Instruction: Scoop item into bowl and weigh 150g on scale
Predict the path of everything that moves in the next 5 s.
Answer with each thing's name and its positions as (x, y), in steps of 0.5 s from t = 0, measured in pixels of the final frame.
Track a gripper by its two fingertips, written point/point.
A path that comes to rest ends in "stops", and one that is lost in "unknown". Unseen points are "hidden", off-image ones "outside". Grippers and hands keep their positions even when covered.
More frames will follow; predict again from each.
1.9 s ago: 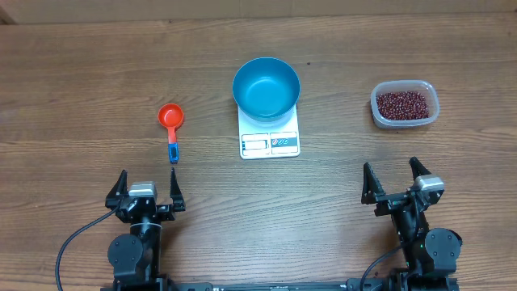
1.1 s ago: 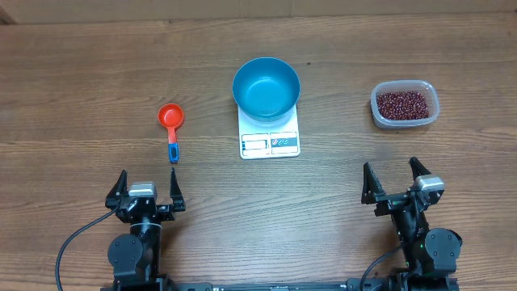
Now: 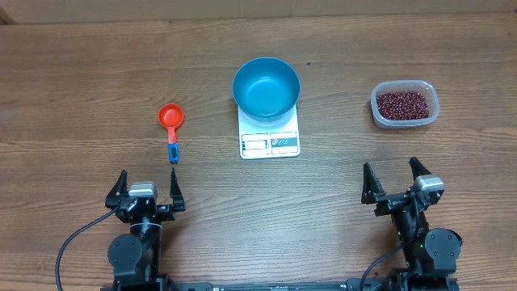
robot's left gripper: (127, 172)/(172, 170) (127, 172)/(172, 170) (127, 172)/(172, 170) (127, 172)/(172, 170) (128, 170)/(173, 168) (118, 154)/(167, 153) (135, 118)/(180, 121) (149, 94)/(188, 100) (144, 109)/(171, 110) (153, 119)/(172, 119) (162, 119)/(164, 119)

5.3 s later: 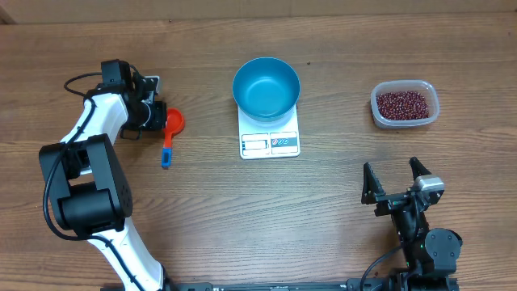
red measuring scoop with blue handle: (170, 133) (191, 116) (228, 108) (255, 115) (254, 112) (255, 111) (264, 112) (272, 114) (279, 115) (286, 115) (293, 116)
robot's left gripper: (163, 121)/(163, 121) (161, 72)/(161, 72) (220, 101)/(220, 101) (238, 109)/(239, 109) (237, 111)/(237, 111) (237, 112)/(237, 112) (235, 111)/(235, 111) (251, 121)/(252, 120) (270, 119)/(270, 119) (274, 120)/(274, 120) (277, 122)/(278, 122)
robot's right gripper: (368, 165)/(409, 159) (368, 165)/(409, 159) (368, 165)/(409, 159) (355, 172)/(381, 161) (348, 176)/(358, 163) (334, 130)/(341, 136) (328, 122)/(338, 126) (326, 123)/(335, 123) (314, 127)/(326, 131) (307, 125)/(314, 128) (308, 125)/(313, 127)

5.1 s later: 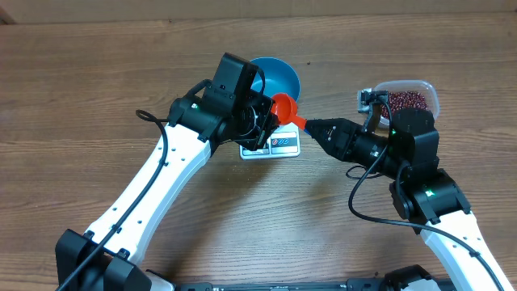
red measuring scoop with blue handle: (295, 116) (296, 117) (297, 118) (298, 117) (298, 118) (305, 124) (333, 130) (373, 121) (414, 109) (412, 112) (410, 116)
robot's left gripper: (278, 123)/(278, 122) (280, 124)/(280, 124) (281, 125)/(281, 124) (282, 124)/(282, 123) (280, 129)/(284, 120) (267, 119)/(269, 117) (218, 96)/(222, 94) (193, 65)/(203, 65) (236, 97)/(246, 98) (278, 146)/(279, 146) (274, 145)/(274, 146)
robot's right gripper: (308, 125)/(313, 127) (308, 126)/(313, 127) (309, 126)/(312, 127) (310, 128)/(311, 128) (311, 128)/(311, 128) (314, 133)/(314, 133) (345, 139)/(345, 139) (406, 126)/(406, 126) (421, 116)/(421, 116) (418, 121)/(418, 121) (418, 121)/(418, 121)

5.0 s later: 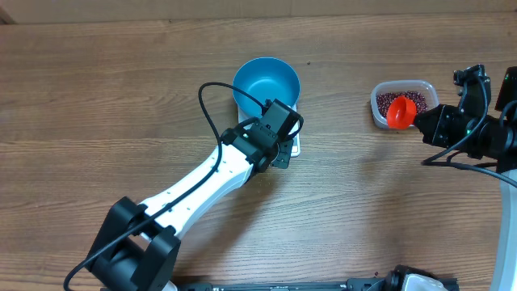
robot's left gripper: (274, 146)/(274, 146) (275, 147)/(275, 147) (275, 141)/(275, 141) (274, 140)/(274, 140) (275, 140)/(275, 140) (274, 140)/(275, 140) (278, 138)/(278, 138) (268, 134)/(268, 134) (236, 127)/(236, 127) (219, 125)/(220, 125) (212, 119)/(230, 133)

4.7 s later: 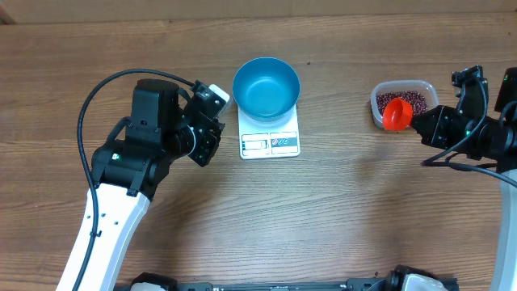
robot's left gripper: (217, 123)/(223, 128) (206, 115)/(236, 138) (204, 113)/(239, 139) (204, 109)/(239, 135) (205, 98)/(240, 128) (202, 97)/(235, 126) (207, 103)/(238, 130) (207, 104)/(238, 131) (207, 107)/(238, 132) (205, 108)/(238, 132) (203, 106)/(234, 133)

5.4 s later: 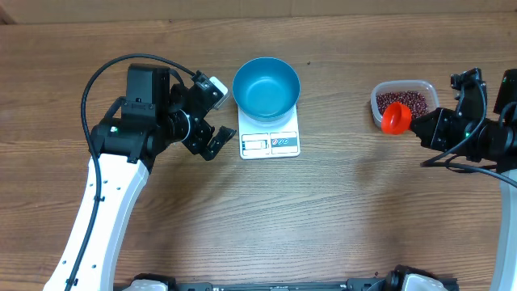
red measuring scoop with blue handle: (406, 121) (418, 108) (435, 94) (432, 98) (428, 101) (423, 104) (415, 105) (409, 105) (411, 103) (413, 101) (414, 99)
robot's right gripper: (414, 125)/(414, 125) (420, 118)/(420, 118) (444, 94)/(444, 94) (444, 91)/(444, 91) (433, 101)/(433, 101) (424, 103)/(424, 103) (413, 103)/(413, 103) (405, 106)/(405, 106) (422, 106)/(422, 106) (434, 105)/(434, 105) (430, 101)/(430, 101)

